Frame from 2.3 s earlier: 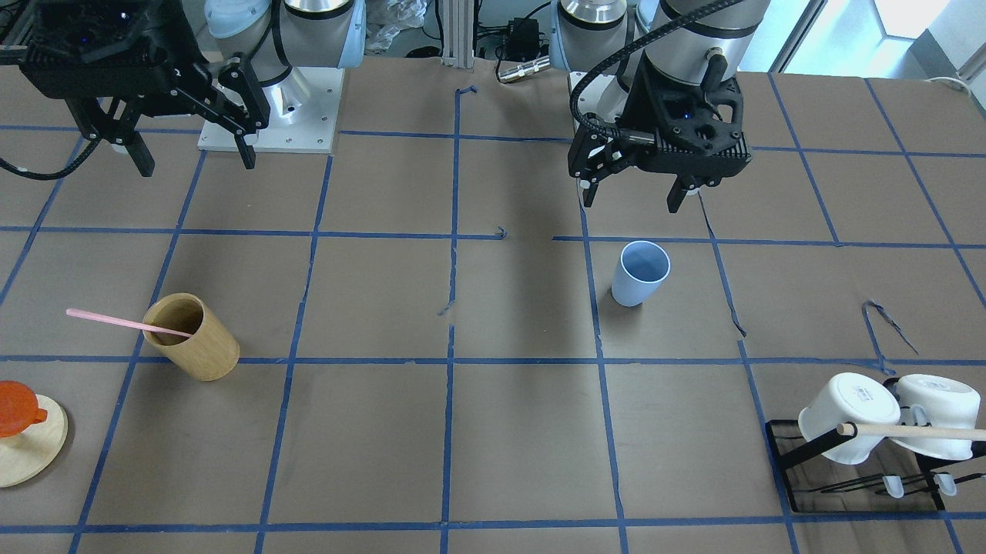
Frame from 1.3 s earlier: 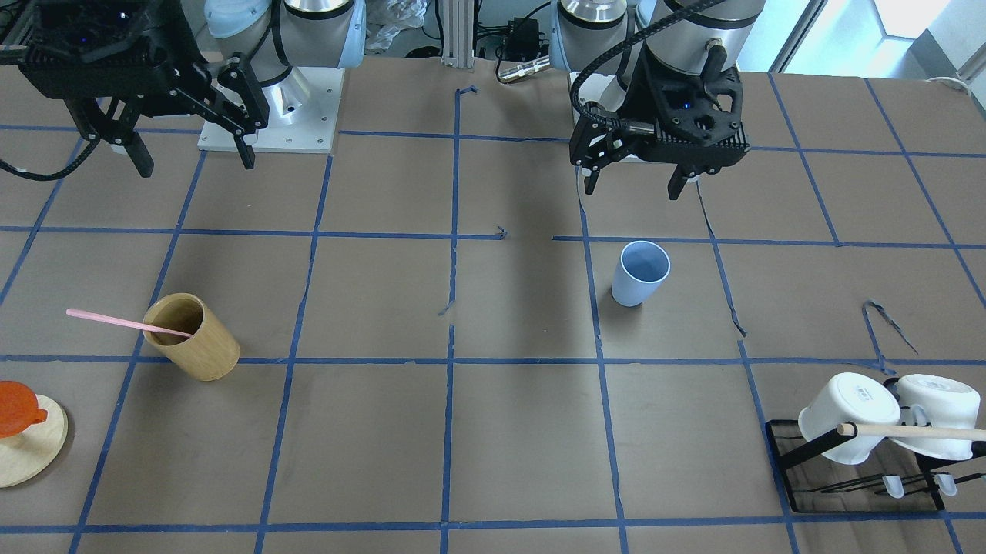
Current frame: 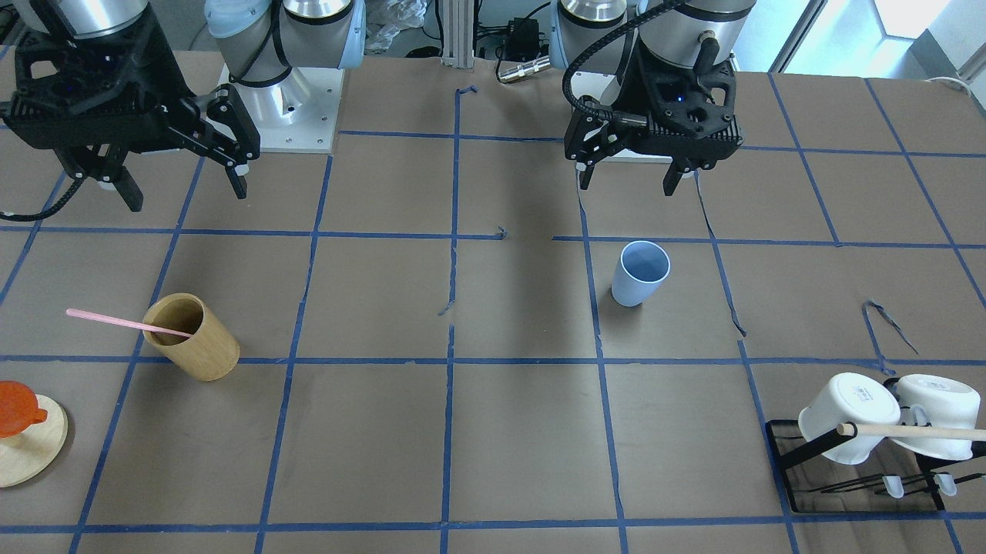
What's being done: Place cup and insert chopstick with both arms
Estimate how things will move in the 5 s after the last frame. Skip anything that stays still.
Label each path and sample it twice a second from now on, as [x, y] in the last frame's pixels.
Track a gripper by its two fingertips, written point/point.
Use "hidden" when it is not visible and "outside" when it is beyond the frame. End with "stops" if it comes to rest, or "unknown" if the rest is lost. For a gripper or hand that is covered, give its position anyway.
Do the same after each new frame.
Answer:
light blue cup: [639, 272] [639, 272] [639, 272] [639, 272] [639, 272] [639, 272] [639, 272] [626, 291] [608, 317] [560, 359] [502, 408]
robot's left gripper: [663, 190]/[587, 186] [664, 189]/[587, 184] [663, 189]/[587, 184] [657, 214]/[588, 211] [648, 241]/[589, 239] [642, 254]/[588, 251] [628, 258]/[597, 257] [620, 273]/[617, 273] [602, 300]/[599, 300] [528, 349]/[525, 349] [459, 403]/[456, 403]
robot's right gripper: [241, 195]/[145, 206] [224, 235]/[130, 257] [156, 271]/[74, 322] [100, 264]/[52, 331] [99, 265]/[92, 329] [98, 277]/[100, 337] [95, 286]/[89, 345] [102, 299]/[97, 341] [104, 308]/[101, 336] [107, 316]/[104, 329] [108, 318]/[106, 327]

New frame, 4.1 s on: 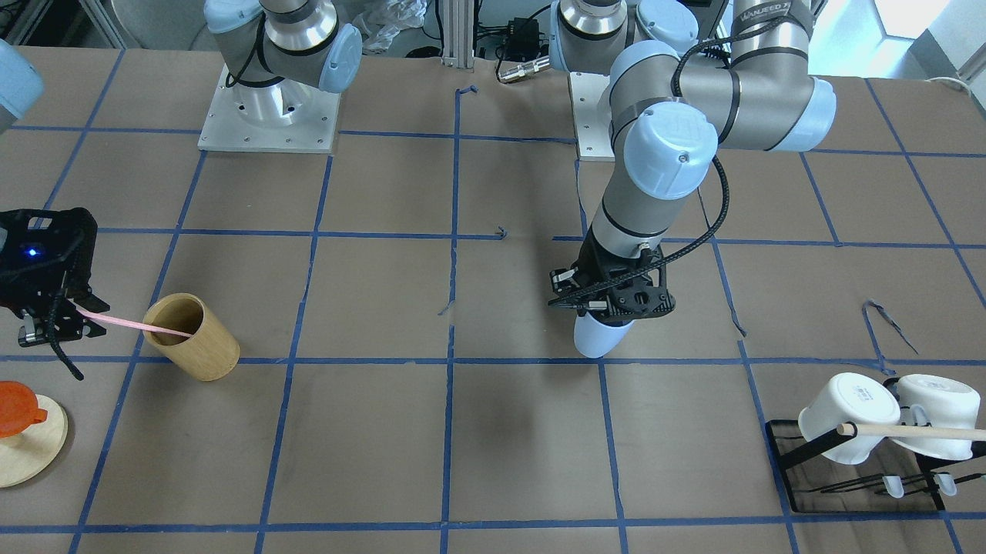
light blue cup: [602, 325] [544, 373] [485, 422] [452, 442] [437, 449] [441, 448] stops
pink chopstick: [136, 325] [138, 327] [141, 330] [133, 321] [141, 314] [199, 324] [256, 334] [310, 352] [362, 373] [413, 394] [426, 400]
robot's left gripper: [584, 311]/[581, 311] [504, 366]/[501, 366] [449, 410]/[447, 410] [437, 424]/[435, 424] [454, 430]/[406, 425] [522, 346]/[442, 339] [597, 243]/[521, 235] [671, 219]/[596, 216] [684, 201]/[609, 200] stops
robot's right gripper: [103, 309]/[100, 335] [108, 316]/[106, 328] [107, 319]/[105, 326] [96, 314]/[94, 320] [47, 275]/[44, 281] [61, 250]/[57, 257] [209, 286]/[204, 293] [303, 318]/[298, 324] [377, 341]/[372, 347] [396, 355]/[391, 360] [403, 365]/[398, 370]

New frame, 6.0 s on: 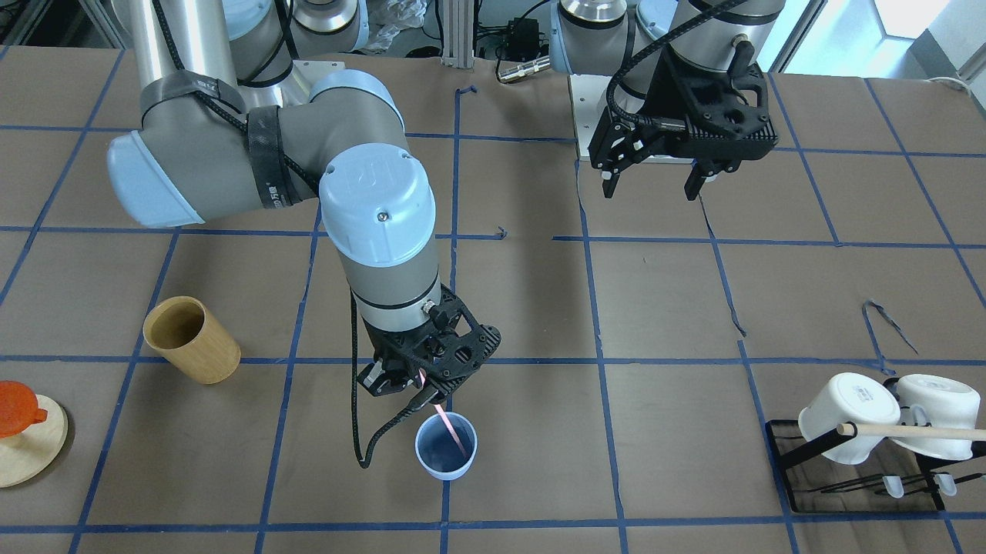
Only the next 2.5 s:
robot's right gripper: [422, 375]/[417, 380] [437, 369]/[406, 394] [425, 356]/[355, 397] [261, 277]/[167, 298] [241, 185]/[147, 198] [240, 181]/[148, 186]

